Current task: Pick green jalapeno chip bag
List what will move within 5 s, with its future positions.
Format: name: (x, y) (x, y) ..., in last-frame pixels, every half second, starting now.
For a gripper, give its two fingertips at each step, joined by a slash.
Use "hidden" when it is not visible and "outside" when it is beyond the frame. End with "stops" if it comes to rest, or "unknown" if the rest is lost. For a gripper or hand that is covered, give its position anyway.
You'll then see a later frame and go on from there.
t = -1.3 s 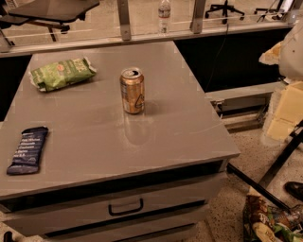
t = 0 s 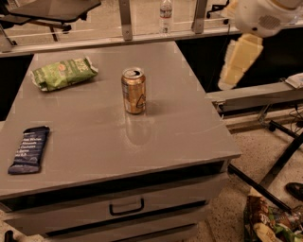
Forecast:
robot gripper: (226, 87)/(222, 82) (194, 57)/(191, 53) (161, 49)/(158, 45) (126, 52)/(124, 47) (92, 55)/(90, 50) (87, 65)/(85, 60) (82, 75)/(80, 70) (77, 83)/(76, 78) (76, 84)/(75, 78) (77, 82)/(76, 74) (82, 73)/(80, 67)

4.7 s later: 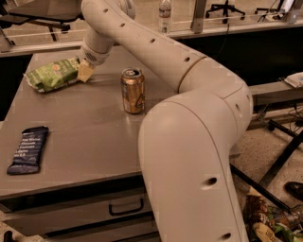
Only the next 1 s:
green jalapeno chip bag: (57, 75) (63, 69) (70, 60)
robot gripper: (77, 81)/(76, 73) (84, 68)/(82, 62) (90, 52)/(89, 46)

